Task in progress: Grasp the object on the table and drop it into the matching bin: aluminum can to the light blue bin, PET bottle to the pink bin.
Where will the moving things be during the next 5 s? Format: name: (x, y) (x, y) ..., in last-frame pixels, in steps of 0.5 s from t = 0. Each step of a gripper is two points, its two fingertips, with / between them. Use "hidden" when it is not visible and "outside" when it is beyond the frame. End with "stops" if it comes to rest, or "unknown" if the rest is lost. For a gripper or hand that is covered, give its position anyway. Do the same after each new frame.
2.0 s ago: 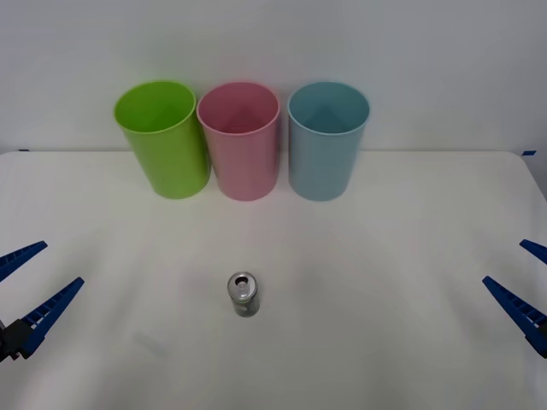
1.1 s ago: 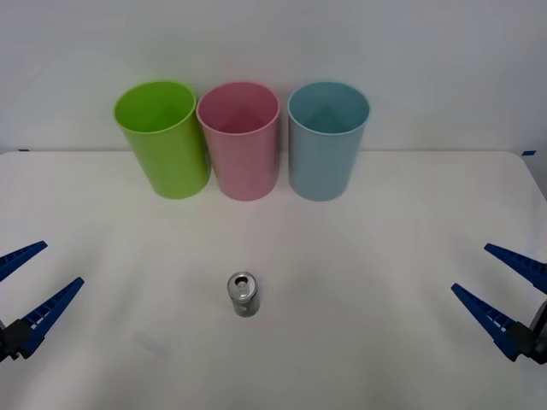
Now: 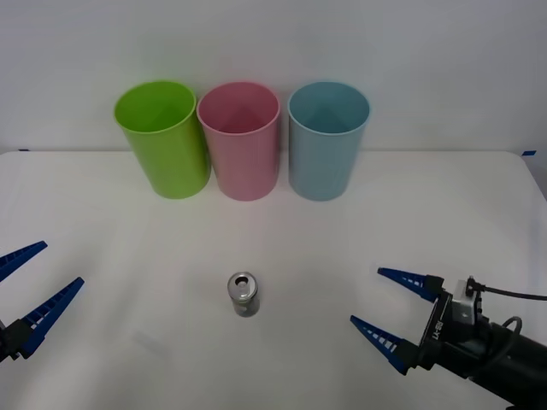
aluminum soda can: (244, 294) (244, 294) (244, 294) (244, 294) (244, 294) (245, 294) (248, 292) (260, 288) (286, 282) (347, 258) (415, 222)
robot's right gripper: (356, 315)/(381, 272) (307, 322)/(334, 277) (270, 322)/(297, 278) (243, 317)/(271, 274) (227, 311)/(257, 269) (225, 311)/(255, 269) (235, 294)/(244, 283) (242, 286)/(244, 284) (274, 281)/(276, 278) (341, 258)/(343, 256) (412, 214)/(414, 213)

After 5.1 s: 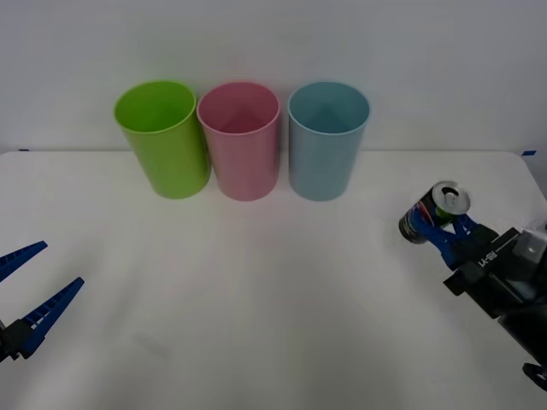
aluminum soda can: (433, 213) (429, 149) (387, 99) (348, 77) (337, 69) (337, 68) hidden hidden hidden hidden hidden
robot's right gripper: (423, 202)/(425, 201) (435, 138)/(437, 137) (376, 88)/(378, 87) (334, 66)/(336, 66) (329, 61)/(331, 60) (317, 65)/(342, 57) (318, 72)/(365, 55) (360, 107)/(406, 83) (417, 174)/(459, 144) (455, 262)/(493, 220) (452, 313)/(486, 265)

